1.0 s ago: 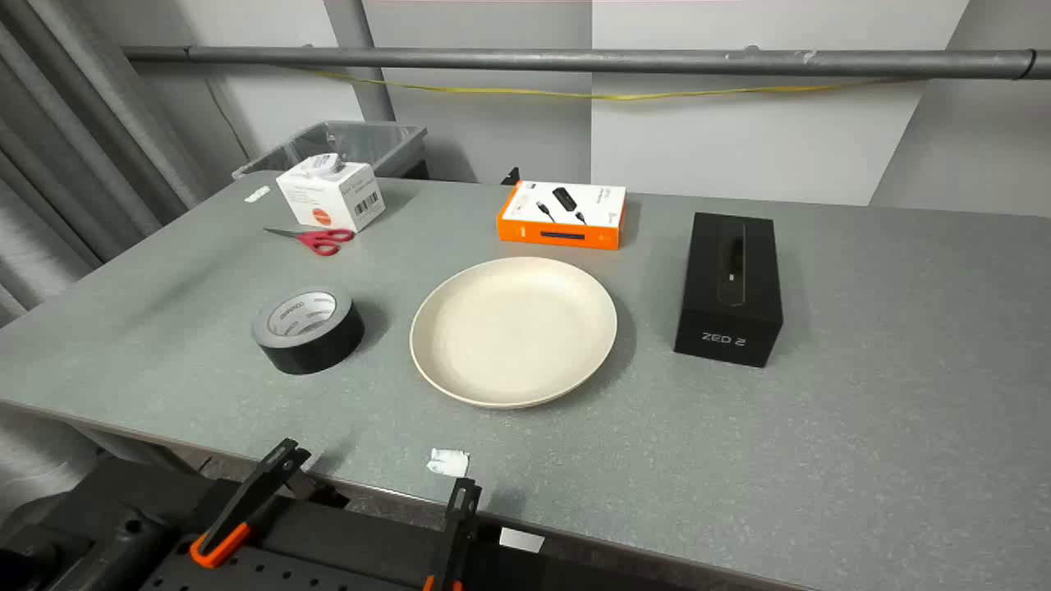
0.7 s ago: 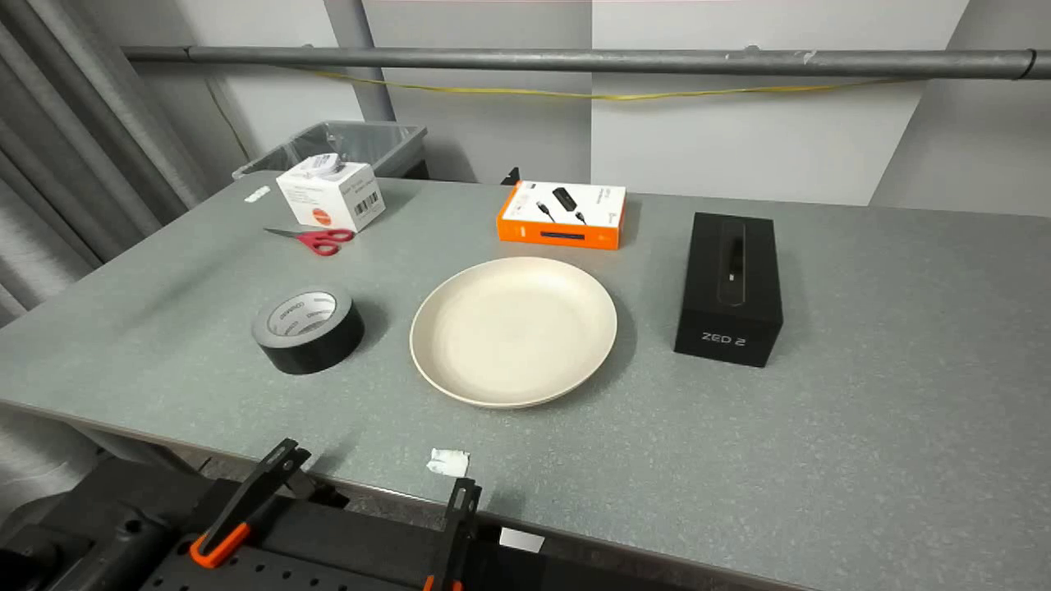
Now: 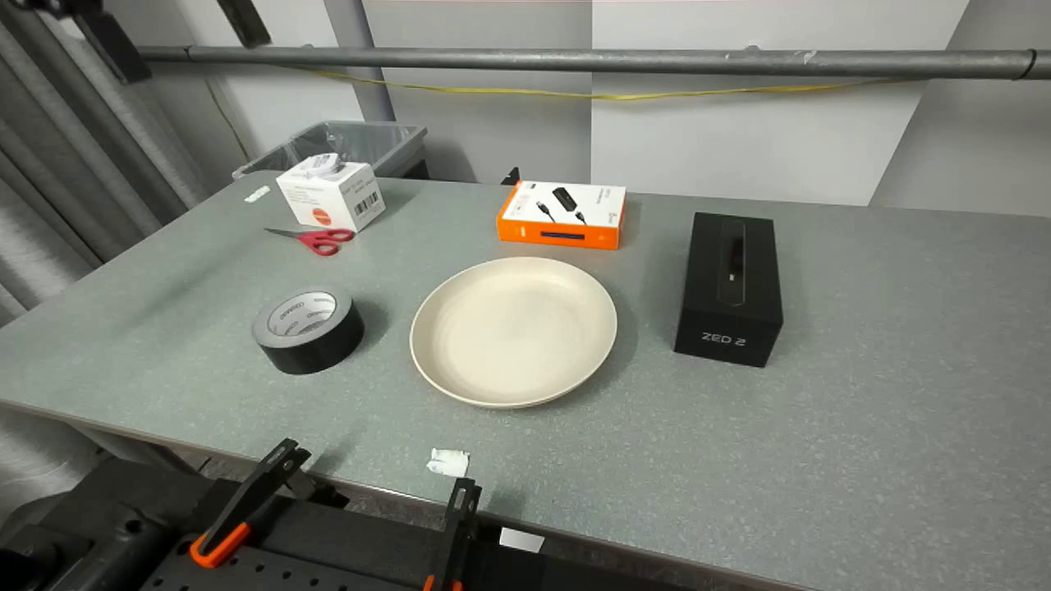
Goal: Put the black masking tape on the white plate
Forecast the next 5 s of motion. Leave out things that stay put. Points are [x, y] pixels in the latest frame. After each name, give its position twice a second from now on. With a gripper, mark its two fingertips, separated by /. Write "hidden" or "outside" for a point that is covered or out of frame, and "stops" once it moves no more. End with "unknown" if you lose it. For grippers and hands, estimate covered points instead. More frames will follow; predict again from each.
black tape roll: [307, 330] [307, 330] [307, 330] [307, 330] [307, 330] [307, 330] [307, 330] [332, 315] [374, 290] [416, 264] [479, 300]
black robot gripper: [136, 79]/[256, 43] [152, 122]/[266, 92] [213, 187]/[309, 172] [257, 255]/[336, 248] [264, 269]/[343, 264] [279, 304]/[353, 294] [314, 326]/[367, 319] [358, 319]/[394, 316] [403, 297]/[429, 298] [447, 276]/[464, 280] [504, 315]/[521, 322]

